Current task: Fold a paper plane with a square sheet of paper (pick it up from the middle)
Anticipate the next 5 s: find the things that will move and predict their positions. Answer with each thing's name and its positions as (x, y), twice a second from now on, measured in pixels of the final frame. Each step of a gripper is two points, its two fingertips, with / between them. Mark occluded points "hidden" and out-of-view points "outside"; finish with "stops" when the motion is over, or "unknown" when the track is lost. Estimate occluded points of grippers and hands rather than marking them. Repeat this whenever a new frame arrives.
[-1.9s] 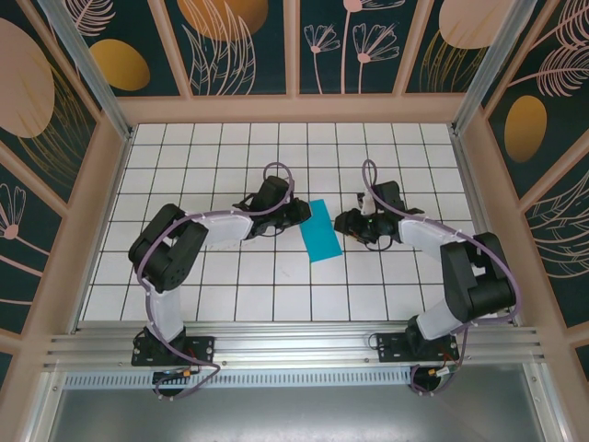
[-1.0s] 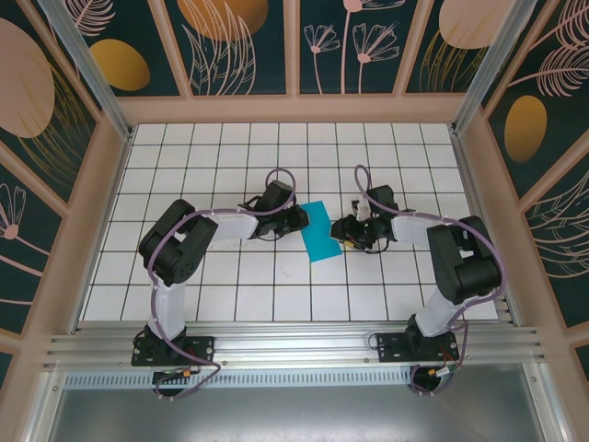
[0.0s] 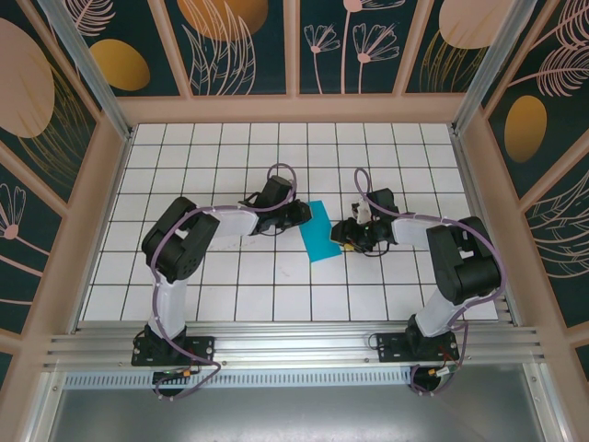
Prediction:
robot's left gripper: (304, 216)/(309, 215) (303, 219)/(308, 217) (304, 219)/(309, 218) (305, 220)/(310, 219) (297, 221)/(305, 220) (319, 248)/(332, 255) (321, 243)/(334, 253) (323, 245)/(324, 245) (325, 249)/(326, 249) (320, 253)/(320, 253) (317, 245)/(317, 246)
robot's right gripper: (331, 238)/(340, 243) (330, 239)/(339, 244) (327, 232)/(335, 237) (326, 230)/(330, 233) (330, 235)/(330, 235) (328, 232)/(329, 233) (328, 232)/(328, 233) (327, 230)/(329, 233) (336, 210)/(340, 214) (319, 215)/(322, 216) (322, 225)/(324, 226)

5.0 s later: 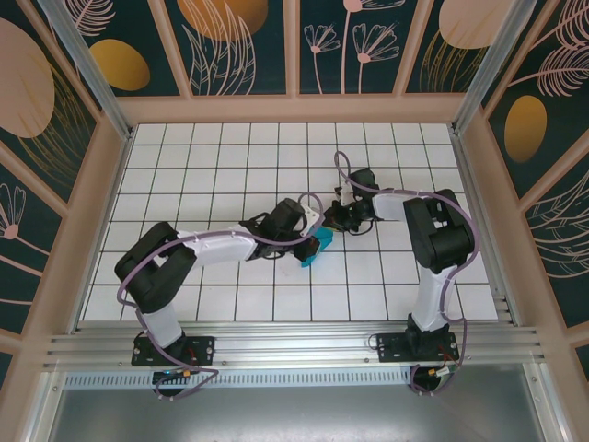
robot's right gripper: (322, 225)/(324, 226) (321, 225)/(323, 226) (320, 225)/(322, 226) (320, 225)/(322, 225) (320, 225)/(322, 225) (324, 217)/(326, 218) (318, 242)/(319, 242) (313, 246)/(314, 247) (316, 249)/(316, 249) (322, 242)/(323, 242) (327, 236)/(328, 236)

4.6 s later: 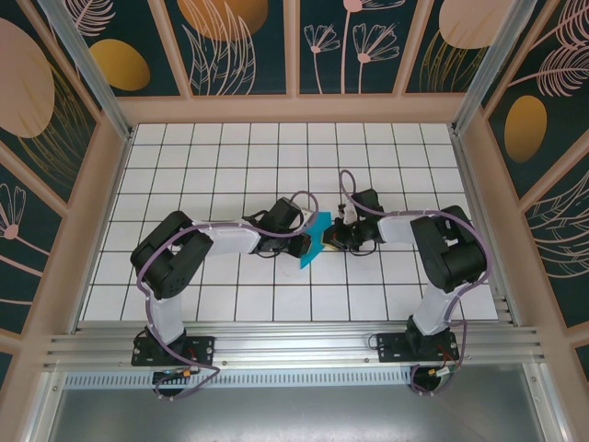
robot's right gripper: (323, 242)/(323, 242) (327, 236)/(327, 237) (328, 237)/(328, 237) (328, 235)/(329, 235) (326, 233)/(326, 233) (315, 246)/(315, 246) (315, 247)/(316, 247) (312, 255)/(312, 255) (311, 252)/(312, 252) (306, 258)/(307, 258) (307, 260)/(307, 260)

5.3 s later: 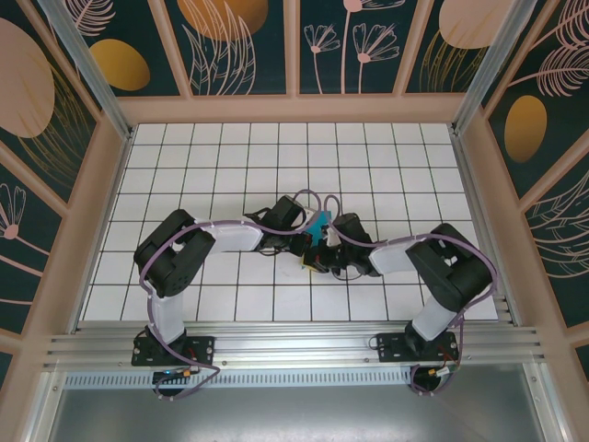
robot's left gripper: (307, 245)/(308, 245) (307, 245)/(308, 245) (307, 244)/(307, 245) (307, 244)/(307, 244) (307, 244)/(307, 244) (297, 236)/(307, 240) (314, 234)/(315, 234) (311, 259)/(311, 259) (310, 259)/(311, 259) (310, 259)/(311, 259) (306, 262)/(306, 262)
robot's right gripper: (302, 262)/(302, 262) (303, 264)/(303, 264) (301, 264)/(301, 264) (314, 244)/(314, 245) (318, 234)/(319, 234) (319, 234)/(319, 234) (318, 234)/(319, 234) (318, 233)/(318, 234) (317, 229)/(318, 230) (313, 243)/(313, 243) (313, 243)/(313, 243)

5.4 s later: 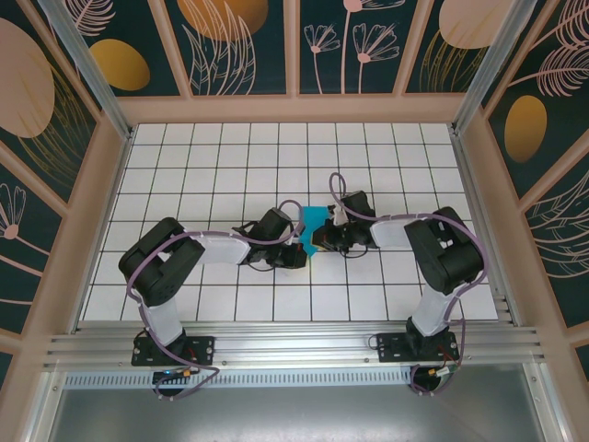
robot's left gripper: (305, 262)/(305, 262) (304, 262)/(305, 262) (304, 262)/(305, 262) (304, 262)/(305, 262) (304, 262)/(305, 262) (304, 262)/(305, 262) (299, 266)/(299, 266) (297, 256)/(297, 256) (304, 223)/(304, 223) stops
robot's right gripper: (311, 242)/(312, 243) (308, 252)/(308, 252) (319, 240)/(320, 240) (329, 231)/(330, 232) (332, 222)/(333, 223) (309, 237)/(310, 237) (310, 239)/(311, 239) (310, 232)/(312, 233) (329, 208)/(338, 212) (344, 198)/(361, 205) (350, 206)/(364, 216)

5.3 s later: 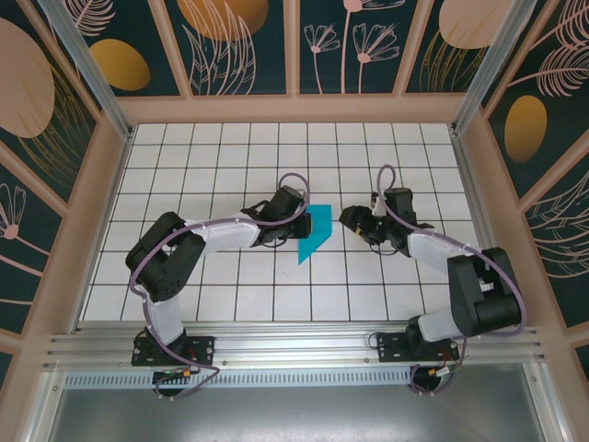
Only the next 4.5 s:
robot's left gripper: (307, 226)/(307, 226) (308, 236)/(310, 236) (306, 240)/(307, 240) (304, 237)/(306, 237) (303, 233)/(303, 233) (300, 238)/(300, 238) (300, 237)/(301, 237) (300, 236)/(301, 236) (300, 231)/(303, 231) (300, 230)/(302, 230)
robot's right gripper: (340, 218)/(352, 228) (326, 228)/(338, 237) (321, 228)/(333, 236) (319, 227)/(331, 235) (321, 222)/(334, 231) (320, 222)/(332, 230) (317, 223)/(328, 232) (322, 220)/(333, 229) (322, 220)/(334, 229) (317, 224)/(328, 232)

